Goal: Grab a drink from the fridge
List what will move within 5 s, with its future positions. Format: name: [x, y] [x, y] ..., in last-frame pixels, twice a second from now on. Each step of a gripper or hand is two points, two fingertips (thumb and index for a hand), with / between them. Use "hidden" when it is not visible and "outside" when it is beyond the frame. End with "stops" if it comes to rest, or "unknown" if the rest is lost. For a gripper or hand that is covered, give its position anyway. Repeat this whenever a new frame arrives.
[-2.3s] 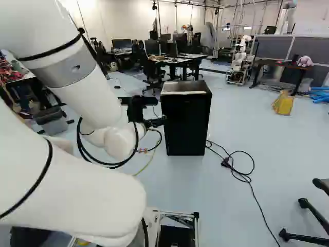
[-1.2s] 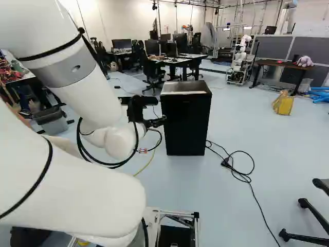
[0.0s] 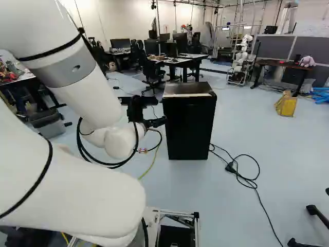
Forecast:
black mini fridge door: [189, 128] [191, 129] [192, 131] [193, 133] [194, 134] [195, 136] [196, 138] stops

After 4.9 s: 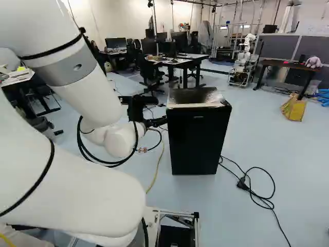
robot's right gripper: [142, 116]/[165, 117] [144, 113]/[166, 115] [148, 113]/[169, 117] [152, 114]/[172, 120] [157, 115]/[175, 122] [159, 116]/[176, 123] [161, 116]/[178, 122] [164, 115]/[180, 121] stops

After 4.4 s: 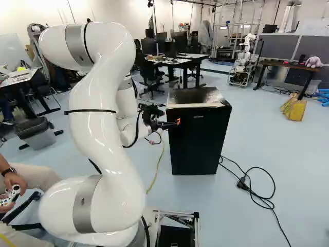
black mini fridge door: [197, 140] [197, 140] [197, 140] [197, 140] [197, 140] [197, 140] [197, 141] [198, 144] [199, 147] stops
robot's right gripper: [166, 114]/[181, 120] [166, 113]/[181, 119] [166, 113]/[181, 119] [166, 112]/[181, 118] [167, 112]/[182, 118] [169, 111]/[183, 118] [171, 112]/[186, 119] [170, 115]/[186, 121] [170, 117]/[186, 124] [169, 120]/[186, 126] [169, 122]/[186, 128]

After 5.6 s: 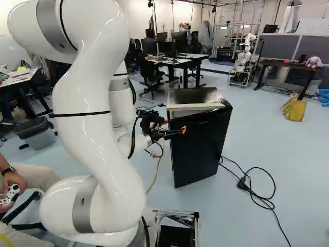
black mini fridge door: [199, 147] [199, 147] [200, 149] [202, 151] [204, 154] [207, 157] [211, 160] [216, 162] [221, 163] stops
robot's right gripper: [170, 121]/[187, 128] [172, 122]/[189, 129] [176, 124]/[193, 132] [180, 127]/[198, 137] [187, 132]/[205, 144] [196, 138]/[213, 154] [206, 145]/[223, 165] [216, 150]/[232, 174] [218, 151]/[233, 175] [216, 146]/[231, 168] [221, 145]/[234, 168]

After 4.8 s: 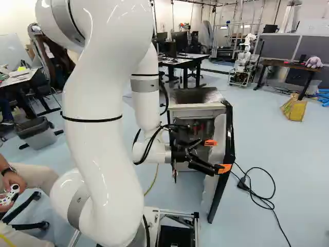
black mini fridge door: [222, 164] [222, 164] [223, 164] [227, 164] [230, 165] [234, 165] [236, 165] [241, 165] [247, 164] [251, 163] [252, 163]
robot's right gripper: [218, 145]/[232, 168] [225, 145]/[236, 168] [231, 144]/[239, 169] [236, 143]/[242, 169] [238, 144]/[242, 169] [242, 142]/[245, 166] [245, 138]/[248, 162] [250, 135]/[251, 159] [259, 133]/[259, 157] [263, 133]/[263, 156] [255, 128]/[263, 151]

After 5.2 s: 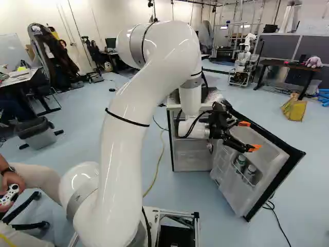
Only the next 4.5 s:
white game controller: [10, 196] [10, 196] [10, 196] [10, 196] [11, 197] [12, 199] [16, 198] [21, 196] [26, 194] [29, 193]
hand on the left: [7, 192]/[14, 202] [7, 192]/[14, 202] [7, 192]/[14, 202] [8, 192]/[14, 202] [9, 194]/[16, 204] [9, 196]/[17, 206] [13, 196]/[20, 205] [18, 194]/[25, 204] [23, 193]/[30, 202] [26, 192]/[33, 202]
hand on the right: [5, 190]/[21, 193] [5, 190]/[21, 193] [5, 190]/[21, 193] [8, 189]/[21, 193] [10, 191]/[23, 195] [11, 193]/[24, 196] [15, 193]/[28, 196] [20, 191]/[33, 194] [25, 189]/[38, 193] [29, 188]/[40, 192]
robot's right gripper: [251, 126]/[261, 147] [237, 122]/[254, 140] [222, 120]/[241, 134] [207, 118]/[228, 129] [194, 115]/[216, 122] [181, 118]/[202, 122] [170, 124]/[190, 126] [170, 128]/[190, 131] [171, 130]/[190, 132] [173, 130]/[193, 132]

